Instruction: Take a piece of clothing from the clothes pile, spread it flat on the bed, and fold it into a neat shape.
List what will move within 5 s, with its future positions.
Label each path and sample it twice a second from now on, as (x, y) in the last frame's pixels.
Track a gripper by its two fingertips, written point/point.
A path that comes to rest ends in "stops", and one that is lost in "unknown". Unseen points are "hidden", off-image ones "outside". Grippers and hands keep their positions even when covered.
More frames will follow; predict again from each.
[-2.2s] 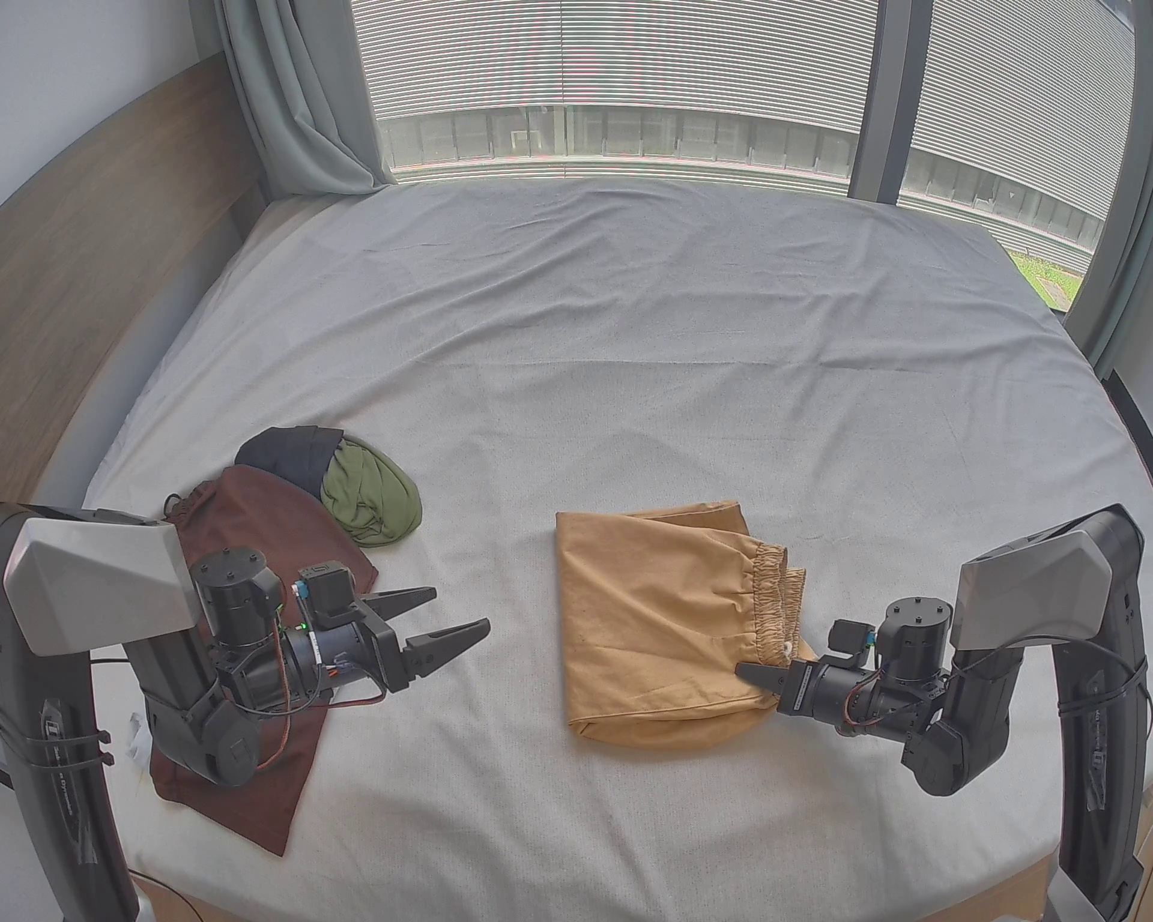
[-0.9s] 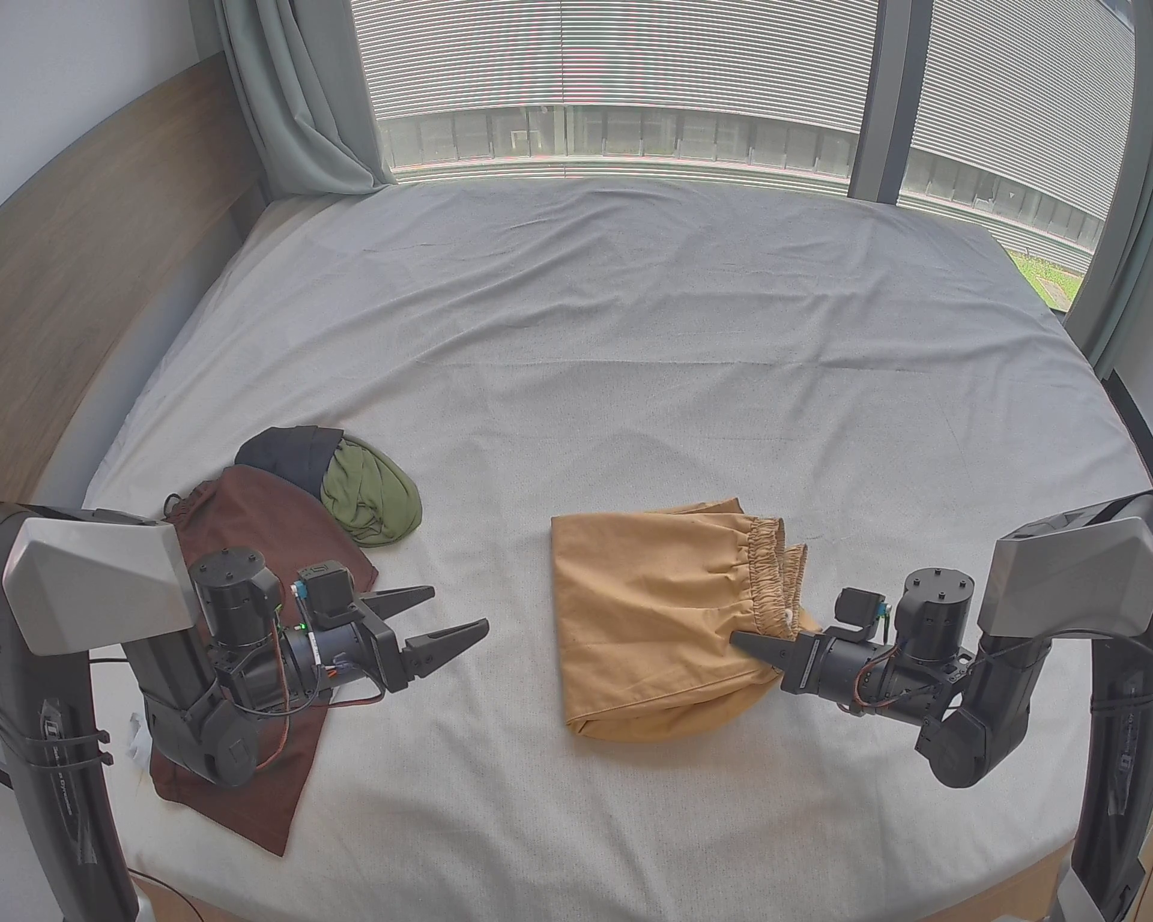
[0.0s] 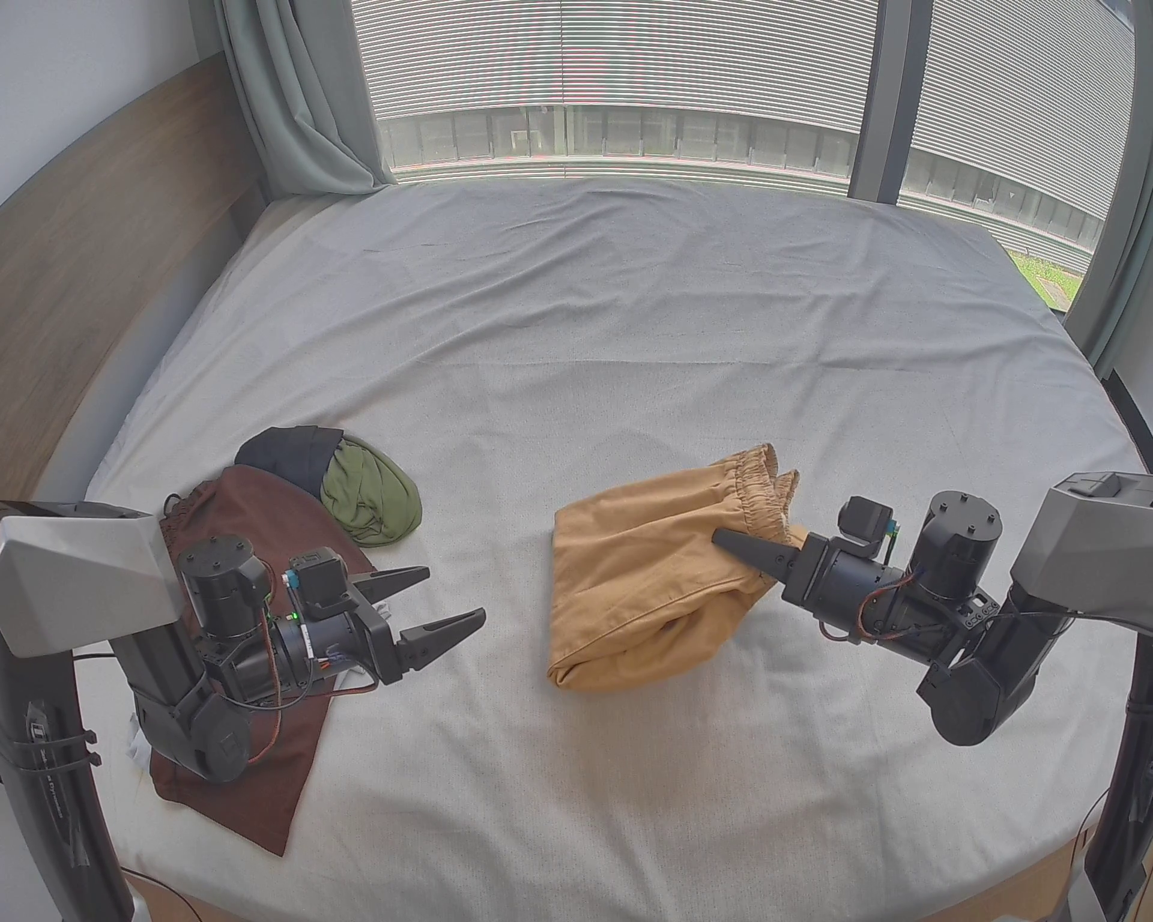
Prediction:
tan folded shorts: (663, 565) (659, 528) (647, 475) (642, 488) (643, 472) (638, 426) (635, 433) (635, 480) (642, 491) (645, 496) (648, 498)
robot's right gripper: (717, 532)/(722, 535) (711, 475)/(715, 479) (698, 410)/(700, 415) (689, 440)/(692, 445) (690, 425)/(693, 430) (685, 355)/(687, 361) (672, 392)/(675, 398) (686, 465)/(689, 470) (696, 491)/(699, 496) (702, 499)/(705, 504) (694, 503)/(714, 531)

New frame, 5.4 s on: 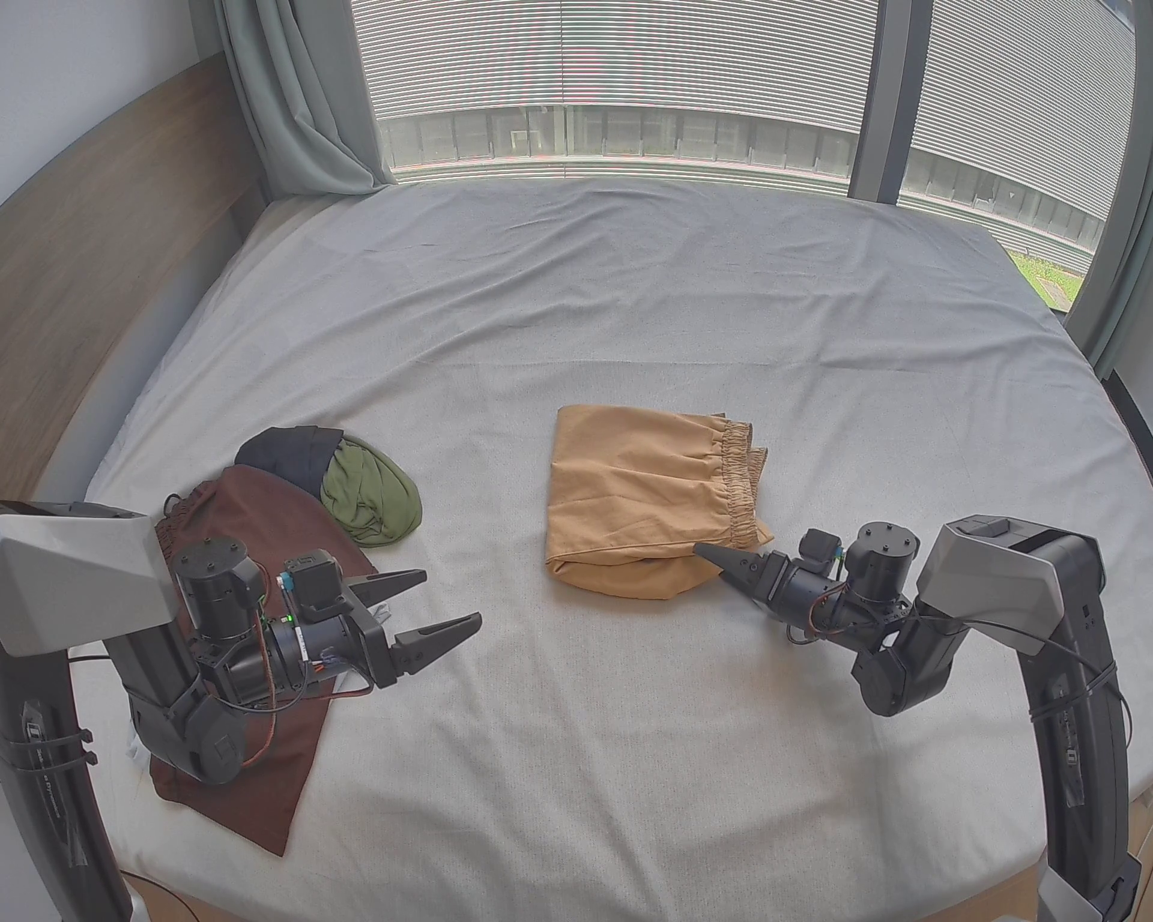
robot's left gripper: (426, 578)/(478, 621) (425, 574)/(478, 618) (429, 575)/(481, 620) (429, 576)/(481, 621) (429, 577)/(481, 621) (430, 577)/(482, 621) (447, 556)/(501, 612) (486, 574)/(545, 658) (505, 657)/(564, 809) (378, 633)/(442, 808) (211, 634)/(268, 761)
robot's right gripper: (698, 547)/(723, 571) (676, 574)/(704, 591) (668, 462)/(690, 488) (675, 416)/(697, 447) (675, 468)/(702, 493) (679, 470)/(706, 494) (700, 435)/(729, 461) (765, 454)/(796, 465) (838, 572)/(881, 513) (1020, 634)/(1047, 541) (1092, 758)/(1133, 660)

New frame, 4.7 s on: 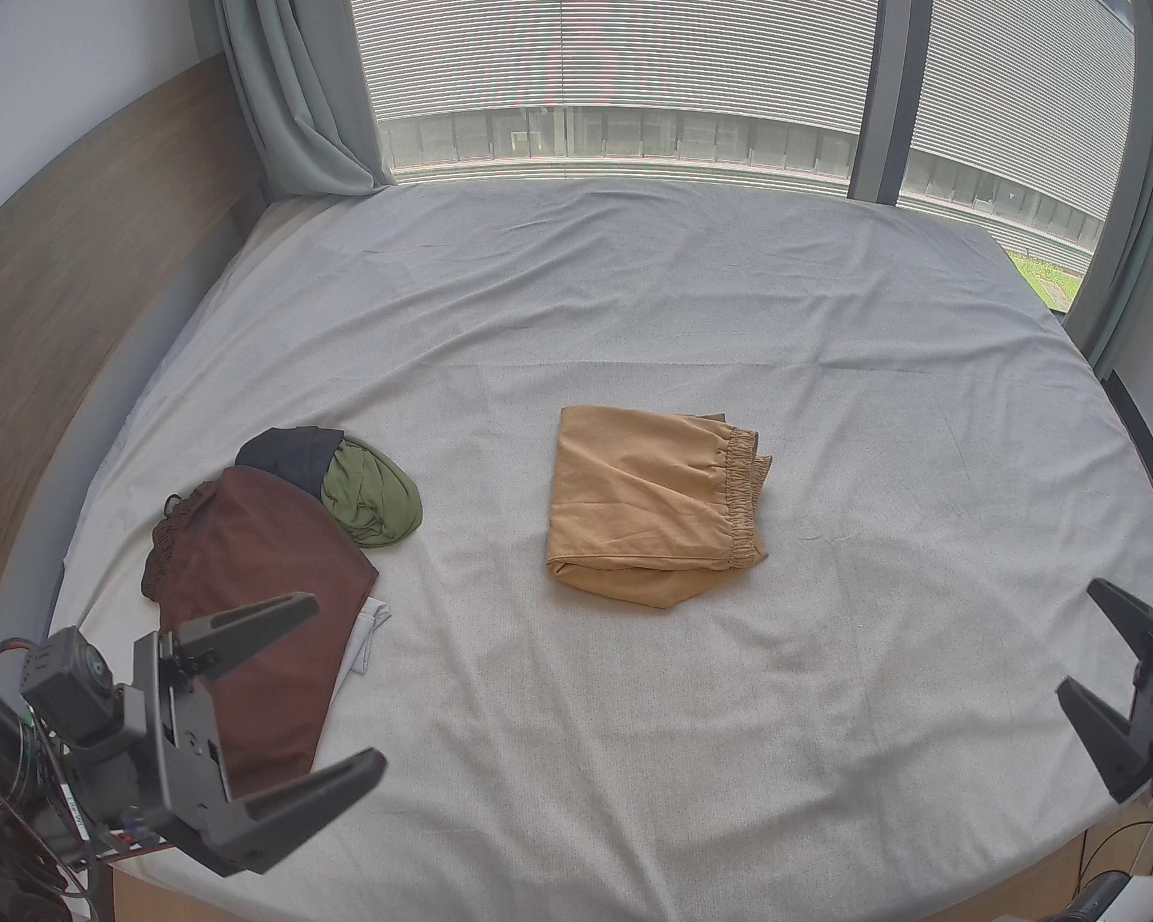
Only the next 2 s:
robot's left gripper: (309, 607)/(371, 759) (160, 691)/(220, 810) (79, 774)/(157, 829) (54, 773)/(136, 820) (54, 774)/(136, 821)
robot's right gripper: (1067, 681)/(1095, 584) (1091, 761)/(1143, 686) (1091, 767)/(1149, 718) (1084, 777)/(1145, 723) (1083, 779)/(1142, 725)

